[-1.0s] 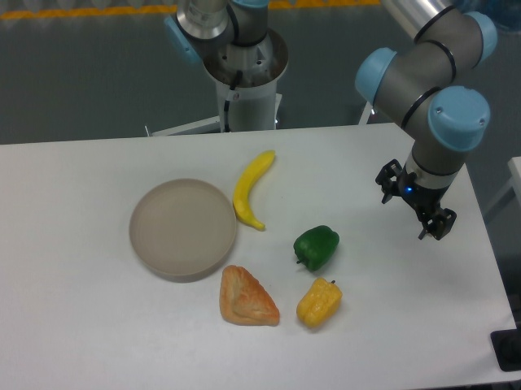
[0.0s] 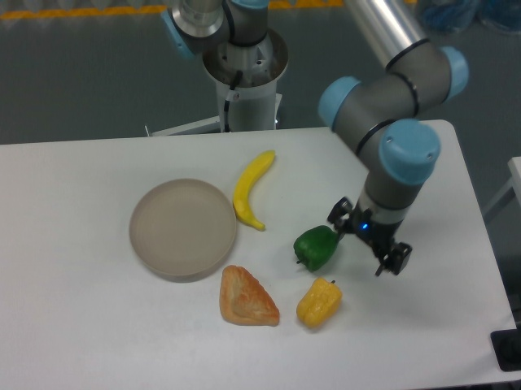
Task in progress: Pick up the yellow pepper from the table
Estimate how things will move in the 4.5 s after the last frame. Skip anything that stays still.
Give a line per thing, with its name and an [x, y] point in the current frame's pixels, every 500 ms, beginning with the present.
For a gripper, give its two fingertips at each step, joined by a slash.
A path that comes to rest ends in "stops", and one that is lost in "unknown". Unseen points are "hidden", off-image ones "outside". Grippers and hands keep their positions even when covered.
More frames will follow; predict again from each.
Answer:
yellow bell pepper: [319, 303] [319, 303] [318, 302] [317, 301] [316, 299] [315, 298] [319, 296] [343, 273] [382, 238] [418, 207]
gripper: [381, 265]/[345, 234] [348, 299]/[308, 273] [327, 308]/[289, 282] [330, 311]/[291, 286] [332, 312]/[293, 288] [327, 310]/[288, 287] [308, 303]/[305, 300] [335, 287]/[331, 285] [381, 233]/[377, 230] [414, 212]/[410, 208]

